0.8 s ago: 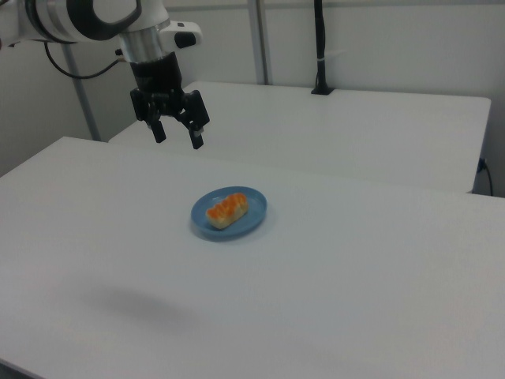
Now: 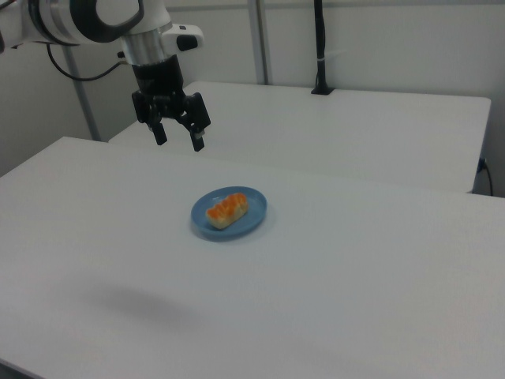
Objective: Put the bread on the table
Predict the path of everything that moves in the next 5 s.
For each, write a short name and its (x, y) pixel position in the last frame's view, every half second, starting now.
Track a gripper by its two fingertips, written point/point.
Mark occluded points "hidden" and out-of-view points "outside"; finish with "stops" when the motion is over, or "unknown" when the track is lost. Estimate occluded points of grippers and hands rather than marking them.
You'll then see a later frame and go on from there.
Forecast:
black robot gripper: (163, 144)/(199, 150) (163, 145)/(200, 151) (163, 145)/(201, 152) (164, 147)/(202, 152) (164, 148)/(202, 153) (164, 150)/(203, 154) (186, 160)/(222, 166) (200, 175)/(231, 184) (212, 190)/(237, 203) (217, 202)/(234, 212) (223, 209)/(234, 216)

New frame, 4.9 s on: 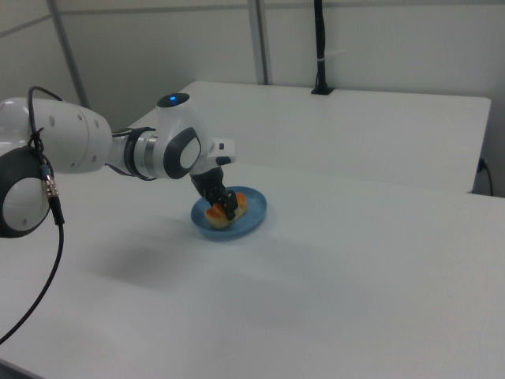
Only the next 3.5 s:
orange-topped bread: (226, 210) (243, 195) (252, 205) (251, 245) (252, 276) (256, 288) (259, 290) (262, 292)
black robot gripper: (220, 212)/(231, 219) (235, 196)/(246, 203) (243, 205)/(255, 211) (241, 243)/(256, 247) (240, 274)/(260, 276) (234, 276)/(264, 278) (208, 224)/(241, 233) (183, 171)/(218, 187)

